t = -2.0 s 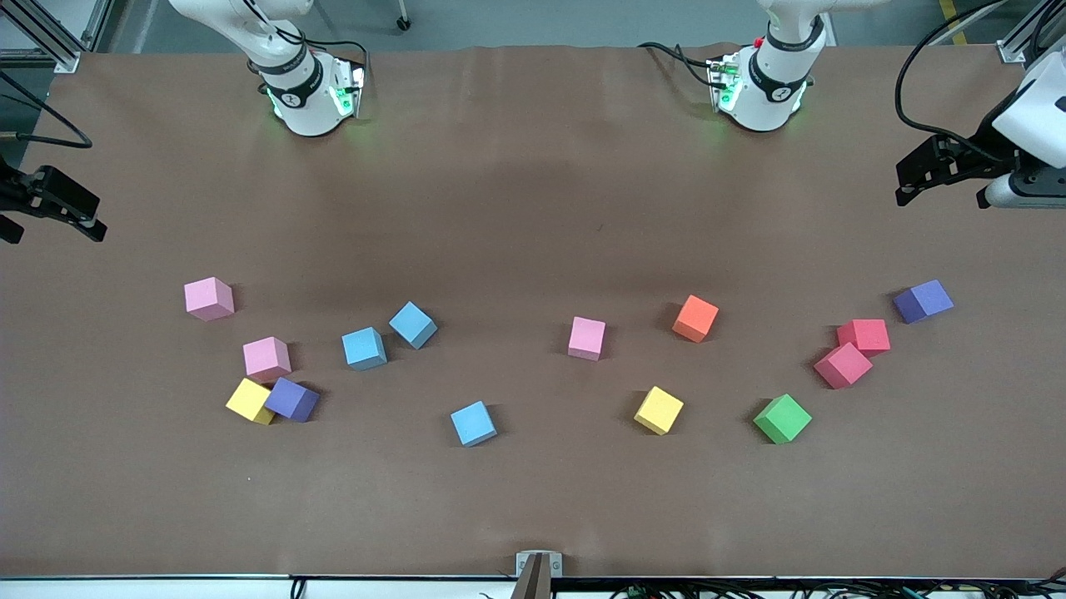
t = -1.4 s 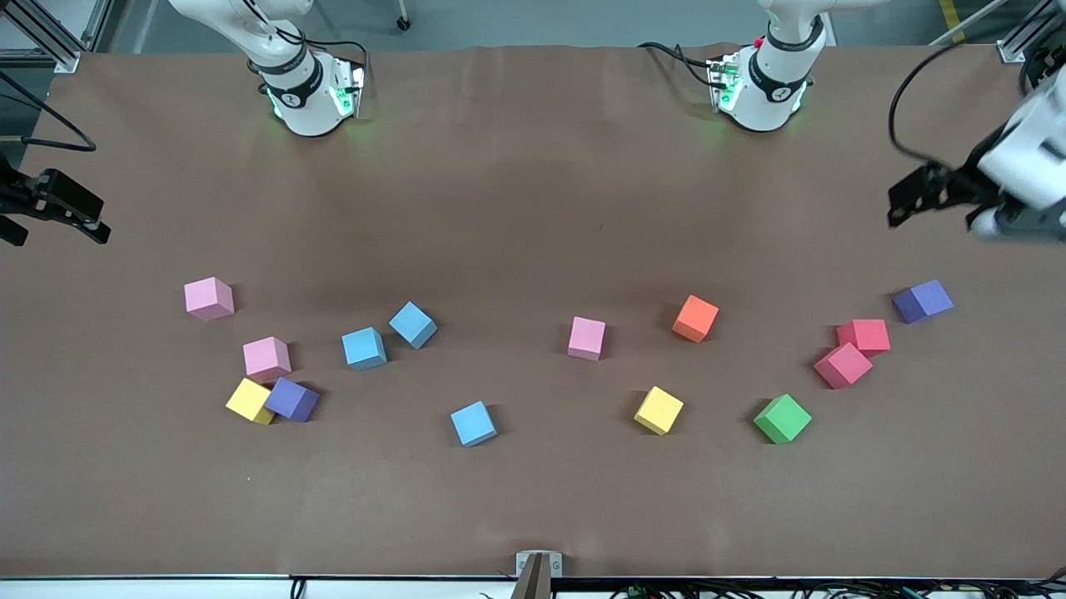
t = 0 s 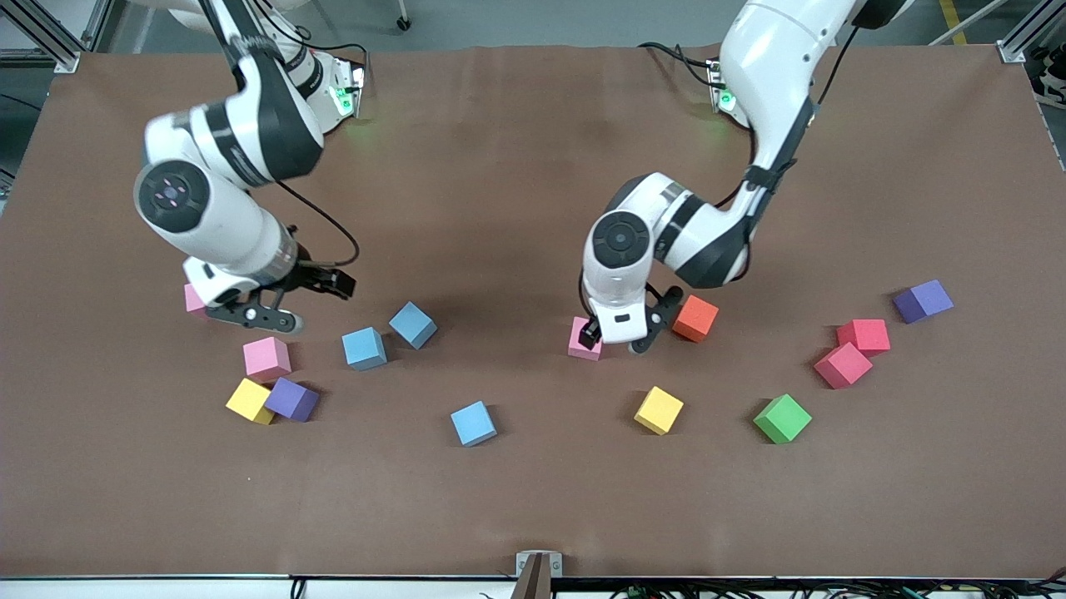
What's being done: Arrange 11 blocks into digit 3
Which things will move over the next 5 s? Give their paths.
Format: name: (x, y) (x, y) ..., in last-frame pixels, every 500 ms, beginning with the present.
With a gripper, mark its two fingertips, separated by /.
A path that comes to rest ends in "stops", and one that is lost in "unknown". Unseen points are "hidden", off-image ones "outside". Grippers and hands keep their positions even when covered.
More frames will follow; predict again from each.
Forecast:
pink block: (586, 338) (586, 338) (586, 338) (584, 334) (570, 307) (557, 275) (545, 245) stops
light blue block: (413, 324) (413, 324) (413, 324) (413, 324) (416, 319) (429, 293) (442, 268) (455, 258) (465, 256) (482, 251) (501, 250)
robot's left gripper: (594, 339)/(621, 301) (590, 352)/(600, 310) (584, 357)/(594, 316) (581, 353)/(589, 324) (556, 297)/(573, 279) (544, 245)/(568, 241) (532, 241)/(557, 242) (524, 243)/(561, 244) (541, 249)/(587, 242) (661, 322)/(703, 297) (685, 334)/(714, 299)
robot's right gripper: (292, 284)/(344, 293) (352, 293)/(389, 317) (387, 305)/(419, 333) (391, 313)/(423, 339) (401, 317)/(422, 334) (397, 302)/(416, 321) (434, 253)/(447, 277) (448, 244)/(456, 268) (461, 245)/(466, 270) (481, 238)/(483, 263) (503, 240)/(505, 264)

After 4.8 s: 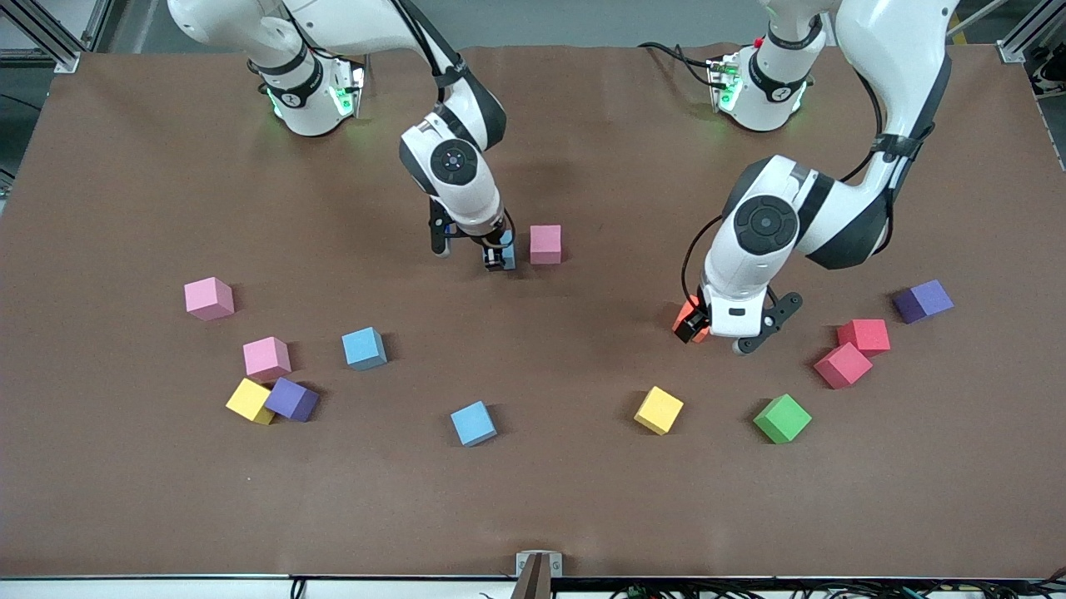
orange block: (695, 318) (695, 318) (695, 318) (681, 312) (643, 292) (602, 259) (586, 245) (582, 244) (578, 245) stops
robot's left gripper: (689, 335)/(722, 303) (693, 339)/(717, 301) (694, 338)/(714, 300) (693, 332)/(705, 306) (643, 303)/(650, 279) (602, 267)/(603, 244) (591, 251)/(589, 228) (586, 253)/(584, 230) (582, 255)/(580, 232) (579, 257)/(578, 234) (575, 261)/(574, 229)
robot's right gripper: (498, 239)/(500, 263) (506, 239)/(508, 263) (512, 235)/(513, 260) (512, 235)/(514, 259) (513, 234)/(515, 260) (510, 227)/(514, 266) (452, 233)/(476, 269) (365, 294)/(410, 304) (331, 344)/(378, 331) (336, 365)/(378, 347) (341, 366)/(381, 347)

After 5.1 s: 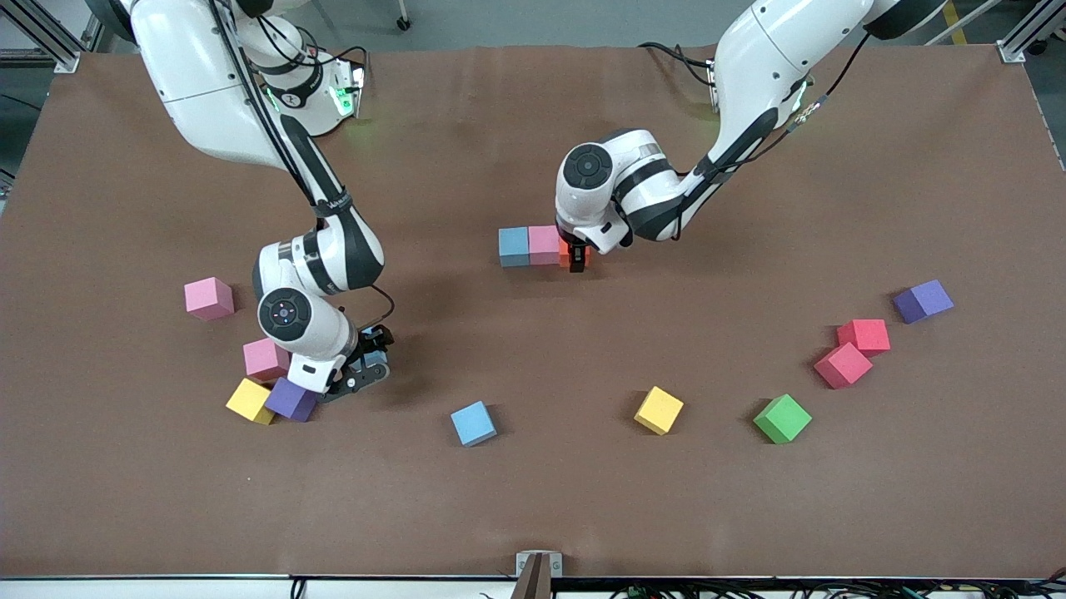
light blue block: (363, 348) (376, 346) (425, 328) (476, 298) (498, 287) (507, 279) (511, 273) stops
robot's left gripper: (574, 263)/(573, 227) (576, 260)/(575, 220) (597, 293)/(601, 248) (683, 377)/(698, 330) (722, 392)/(751, 353) (729, 392)/(768, 360) (713, 396)/(751, 366) (709, 401)/(747, 373) (707, 406)/(743, 376) (675, 424)/(707, 392) (640, 422)/(671, 391)
robot's right gripper: (344, 365)/(382, 348) (358, 359)/(382, 348) (410, 335)/(435, 326) (462, 307)/(487, 301) (484, 299)/(508, 294) (493, 291)/(518, 286) (499, 284)/(524, 280) (500, 283)/(525, 279) (502, 281)/(526, 277) (495, 282)/(535, 277) (480, 304)/(525, 298)

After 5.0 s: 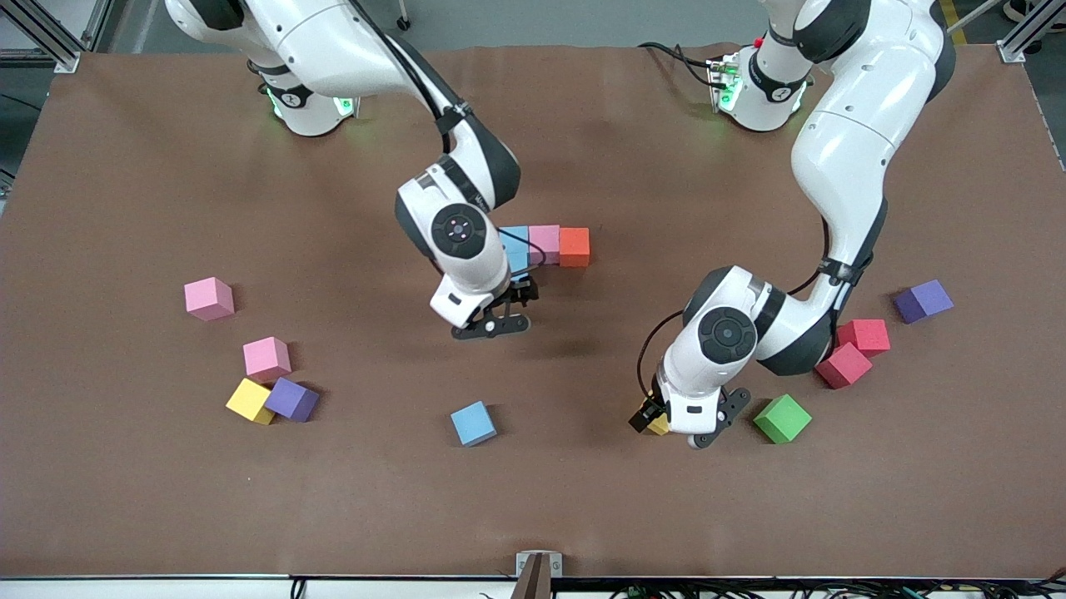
yellow block: (658, 409) (658, 409) (658, 409) (658, 409) (665, 416) (674, 407) (680, 404) (685, 399) (681, 393) (675, 388) (675, 378)
purple block: (291, 399) (291, 399) (291, 399) (291, 399) (291, 399) (292, 399) (308, 393) (360, 373) (443, 340) (485, 321) (504, 310)
robot's left gripper: (640, 422)/(671, 390) (653, 419)/(683, 386) (647, 424)/(676, 391) (651, 426)/(673, 398) (661, 436)/(678, 413) (672, 423)/(691, 399) (677, 421)/(696, 397) (684, 415)/(704, 391) (679, 408)/(699, 384) (672, 403)/(692, 378) (675, 395)/(688, 367)
robot's right gripper: (478, 307)/(523, 301) (399, 364)/(444, 347) (295, 404)/(333, 372) (261, 421)/(289, 379) (268, 424)/(293, 382) (280, 418)/(301, 381) (294, 410)/(308, 384) (357, 378)/(376, 355) (430, 339)/(456, 327) (474, 324)/(501, 319) (492, 310)/(518, 308)

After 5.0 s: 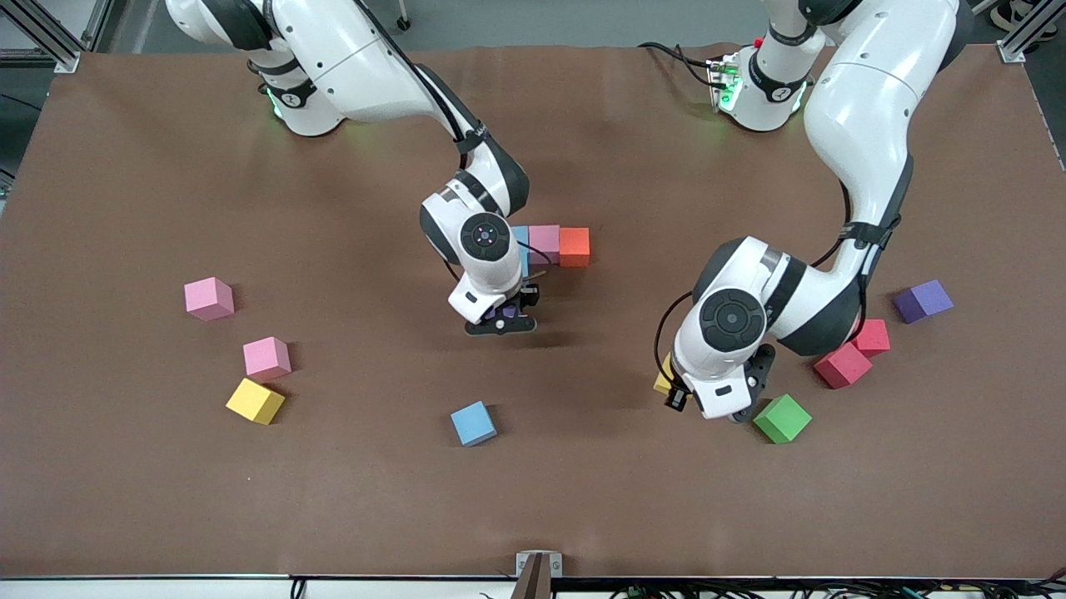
yellow block: (675, 378) (666, 362) (661, 346) (644, 337) (612, 326) (579, 315) (559, 304) (552, 302) stops
robot's left gripper: (675, 394)/(687, 366) (670, 376)/(679, 347) (660, 362)/(668, 334) (657, 354)/(663, 325) (646, 345)/(647, 317) (585, 331)/(584, 304) (562, 318)/(563, 292) (552, 314)/(553, 289) stops
robot's right gripper: (492, 309)/(519, 307) (498, 304)/(524, 303) (499, 303)/(526, 301) (485, 305)/(528, 304) (465, 333)/(512, 332) (442, 378)/(489, 363) (445, 416)/(490, 395) (445, 431)/(489, 411) (452, 433)/(494, 413) (455, 432)/(494, 413) (459, 434)/(487, 421)

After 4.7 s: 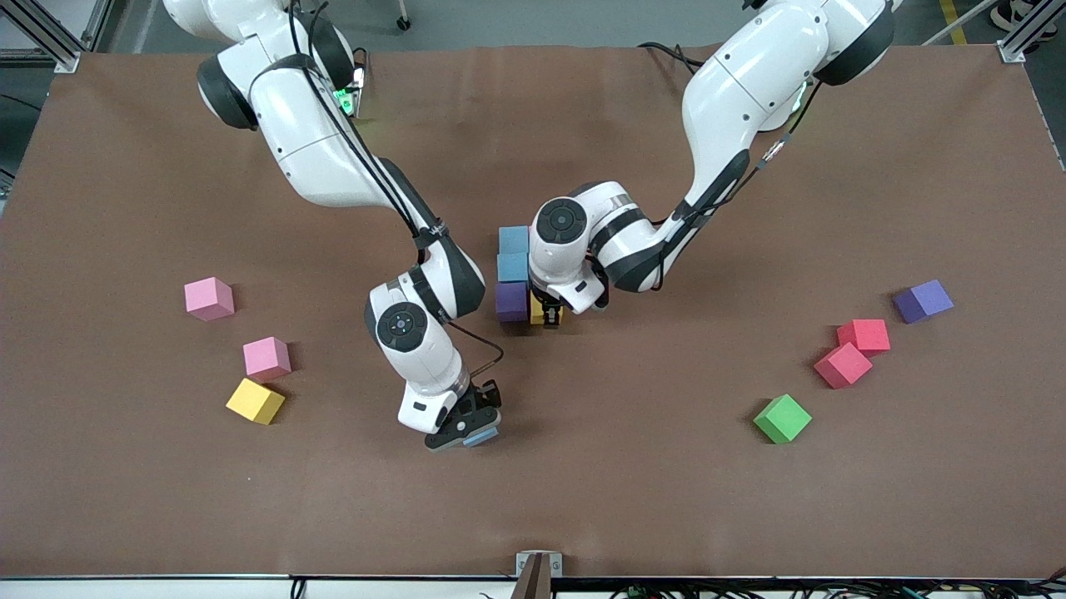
light blue block: (473, 423) (471, 425) (473, 423) (486, 399) (502, 358) (507, 344) (509, 339) (510, 336) stops
green block: (781, 418) (781, 418) (781, 418) (781, 418) (781, 418) (781, 418) (781, 418) (780, 418) (768, 410) (725, 377) (666, 342)
robot's left gripper: (549, 319)/(549, 294) (550, 326)/(551, 289) (558, 323)/(559, 282) (623, 343)/(635, 298) (730, 391)/(758, 351) (764, 427)/(799, 397) (779, 441)/(811, 411) (778, 437)/(809, 408) (767, 429)/(782, 405) (722, 394)/(728, 364) (675, 358)/(672, 328)
robot's right gripper: (461, 431)/(489, 418) (457, 437)/(485, 424) (454, 434)/(482, 422) (474, 406)/(503, 400) (491, 367)/(519, 361) (493, 358)/(522, 352) (495, 352)/(523, 347) (495, 349)/(523, 344) (496, 346)/(524, 342) (498, 340)/(526, 336) (499, 336)/(527, 333)

